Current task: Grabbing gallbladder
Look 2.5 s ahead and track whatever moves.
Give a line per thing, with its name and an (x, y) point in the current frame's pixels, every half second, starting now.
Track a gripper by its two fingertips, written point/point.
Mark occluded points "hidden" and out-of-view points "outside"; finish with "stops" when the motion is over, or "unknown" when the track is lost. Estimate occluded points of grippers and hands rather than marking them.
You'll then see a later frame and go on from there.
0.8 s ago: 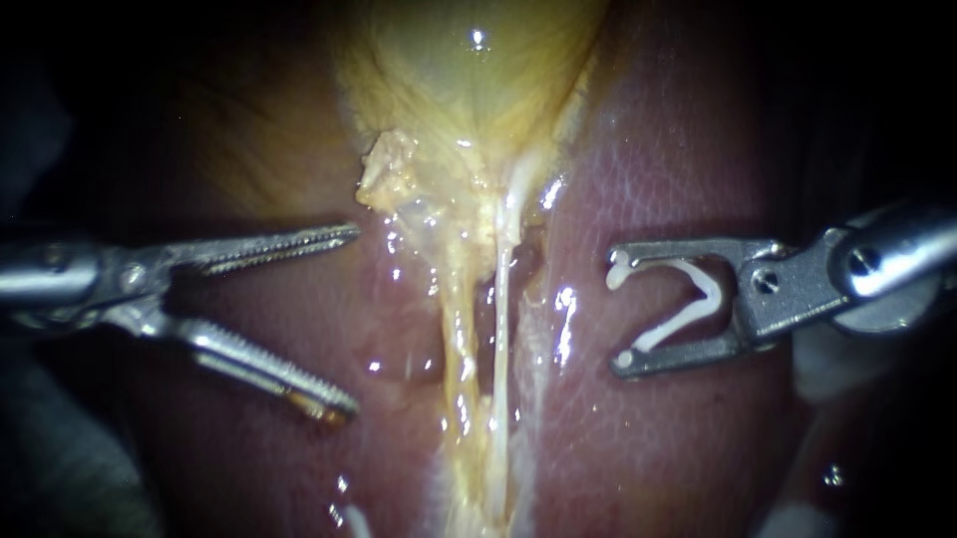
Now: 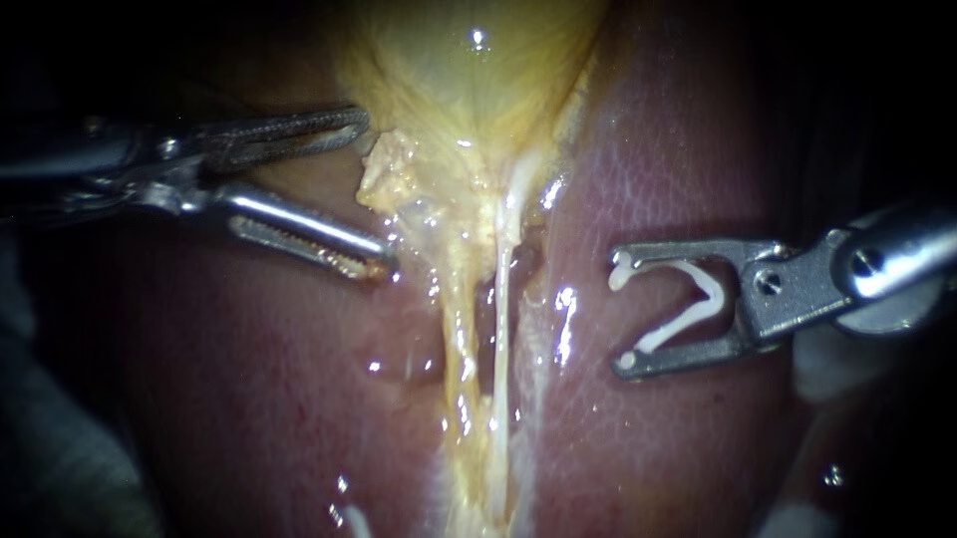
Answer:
left gripper: (366, 120)/(395, 272) (389, 126)/(419, 240) (409, 155)/(429, 218) (416, 167)/(422, 195) (396, 152)/(398, 177) (380, 140)/(378, 163)

